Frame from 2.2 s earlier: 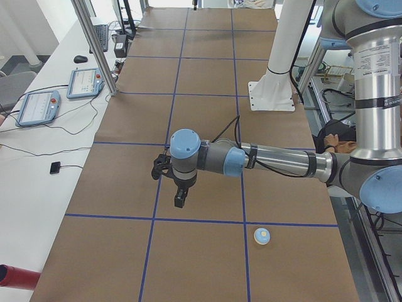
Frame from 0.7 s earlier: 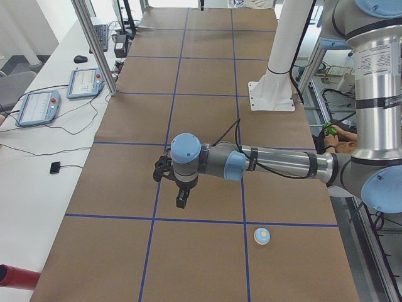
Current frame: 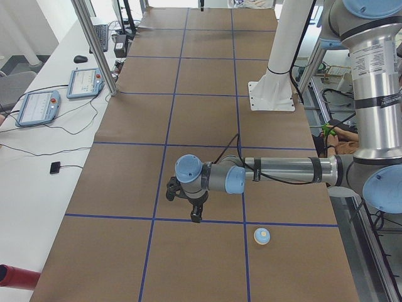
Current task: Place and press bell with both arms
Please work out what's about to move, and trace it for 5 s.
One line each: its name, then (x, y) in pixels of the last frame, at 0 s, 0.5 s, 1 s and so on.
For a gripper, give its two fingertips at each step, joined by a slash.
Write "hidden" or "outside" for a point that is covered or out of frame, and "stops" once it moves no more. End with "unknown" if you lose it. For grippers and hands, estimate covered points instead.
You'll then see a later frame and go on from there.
small light blue bell: (262, 236) (262, 236) (262, 236) (262, 236) (262, 236) (262, 236) (262, 234) (263, 230) (263, 226) (260, 214) (232, 173)
robot's left gripper: (200, 219)/(205, 198) (230, 235)/(234, 215) (246, 238)/(251, 218) (254, 240)/(257, 220) (257, 245)/(260, 225) (264, 247)/(266, 226) (265, 247)/(267, 227) (261, 245)/(264, 225) (261, 239)/(264, 224) (260, 217)/(262, 203) (231, 178)/(233, 166)
robot's right gripper: (202, 12)/(201, 8) (201, 15)/(200, 11) (200, 17)/(198, 13) stops

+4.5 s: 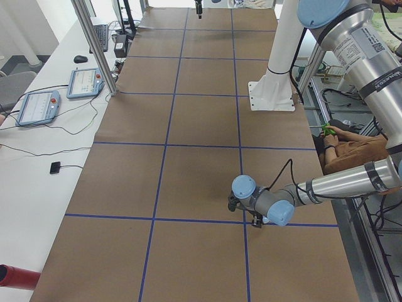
small light blue bell: (263, 217) (235, 177) (212, 141) (199, 113) (190, 91) (194, 92) (196, 91) (197, 92) (197, 93) (197, 93) hidden
robot's left gripper: (260, 220)/(263, 206) (234, 182)/(237, 170) (204, 142)/(207, 132) (191, 110)/(193, 101) (190, 97)/(190, 90) (195, 97)/(196, 90) (196, 96)/(196, 89) (197, 97)/(197, 91) (197, 97)/(198, 91) (191, 93)/(192, 84) (182, 98)/(183, 87)
robot's right gripper: (200, 20)/(198, 15) (199, 20)/(197, 15) (198, 20)/(196, 15) (198, 20)/(196, 15) (196, 21)/(194, 17) (195, 22)/(193, 17) (195, 22)/(193, 18) (195, 22)/(193, 18) (194, 22)/(191, 18) (190, 23)/(187, 19) (182, 35)/(182, 30)

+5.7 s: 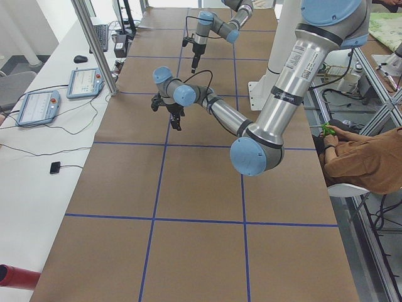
robot's left gripper: (180, 130)/(183, 117) (179, 135)/(183, 122) (181, 136)/(184, 123) (181, 137)/(184, 123) (181, 137)/(184, 123) (181, 137)/(184, 123) (181, 136)/(185, 123) (181, 136)/(184, 123) (183, 136)/(186, 123) (182, 147)/(188, 133) (177, 175)/(186, 158)
robot's right gripper: (191, 72)/(193, 66) (196, 85)/(198, 81) (198, 86)/(198, 86) (196, 87)/(196, 87) (194, 87)/(194, 87) (194, 89)/(194, 89) (194, 89)/(194, 89) (192, 78)/(192, 78) (189, 51)/(189, 51) (189, 24)/(189, 24) (190, 12)/(190, 12)

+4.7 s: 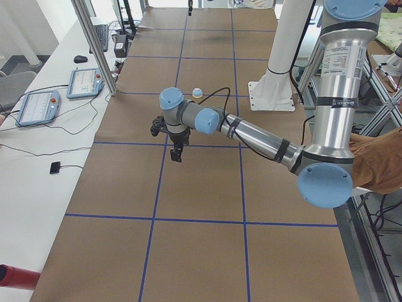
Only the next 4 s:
robot's left gripper: (180, 158)/(187, 143) (176, 188)/(185, 169) (176, 206)/(183, 185) (179, 215)/(184, 192) (180, 217)/(185, 194) (177, 216)/(182, 194) (176, 214)/(182, 192) (177, 212)/(183, 190) (178, 215)/(184, 193)
robot's right gripper: (189, 17)/(189, 17) (191, 9)/(191, 9) (192, 8)/(191, 6) (192, 11)/(191, 6) (192, 11)/(191, 6) (194, 12)/(193, 7) stops

